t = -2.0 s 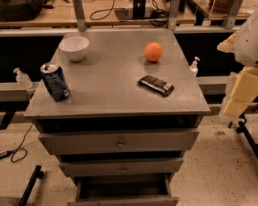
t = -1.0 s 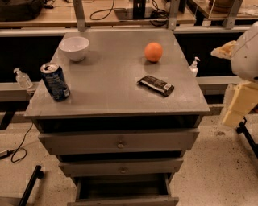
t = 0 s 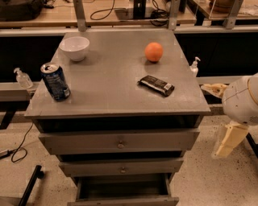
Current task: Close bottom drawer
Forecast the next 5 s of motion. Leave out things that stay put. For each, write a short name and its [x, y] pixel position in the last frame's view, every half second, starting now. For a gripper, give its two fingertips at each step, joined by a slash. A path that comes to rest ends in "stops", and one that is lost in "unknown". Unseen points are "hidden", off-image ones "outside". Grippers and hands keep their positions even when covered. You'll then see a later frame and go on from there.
robot gripper with yellow fingers: [201, 87]/[216, 157] [199, 98]/[214, 169] [193, 115]/[213, 188] [184, 134]/[206, 204] [178, 145]/[203, 204] [170, 149]/[191, 204] [162, 154]/[180, 204] [158, 159]/[175, 204] [158, 162]/[173, 204] [154, 170]/[168, 204] [153, 178]/[166, 204]

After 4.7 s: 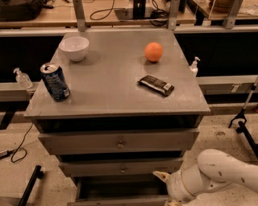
robot gripper with yellow fingers: [153, 173]/[166, 204] [153, 180]/[165, 204] [155, 188]/[165, 204] [155, 187]/[164, 204] [155, 186]/[160, 204] [153, 187]/[155, 204] [150, 195]/[150, 204] [149, 201]/[149, 204] [148, 201]/[148, 204] [147, 201]/[148, 204] [148, 204]/[148, 204]

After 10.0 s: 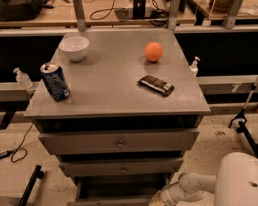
robot gripper with yellow fingers: [148, 204]/[149, 204] [148, 204]/[149, 204] [148, 204]/[149, 204] [148, 204]/[149, 204] [148, 204]/[149, 204] [149, 203]/[149, 204] [150, 199]/[149, 204] [149, 197]/[148, 204] [146, 198]/[146, 203] [144, 199]/[145, 201] [144, 199]/[145, 201]

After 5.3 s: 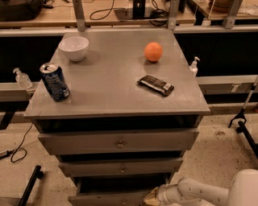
robot gripper with yellow fingers: [144, 199]/[144, 201] [144, 199]/[144, 201] [144, 199]/[144, 201] [144, 199]/[144, 201] [144, 199]/[144, 201] [144, 199]/[144, 201] [145, 197]/[142, 204] [147, 193]/[144, 204] [146, 192]/[144, 204] [144, 194]/[143, 201] [142, 195]/[142, 198]

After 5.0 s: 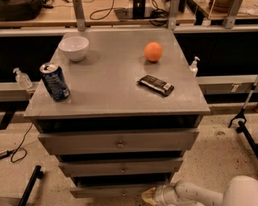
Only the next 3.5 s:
robot gripper with yellow fingers: [142, 195]/[142, 198] [140, 194]/[141, 196] [140, 191]/[141, 193] [139, 189]/[140, 191] [139, 187]/[139, 189] [138, 186]/[139, 188] [138, 186]/[139, 189] [139, 184]/[135, 195]

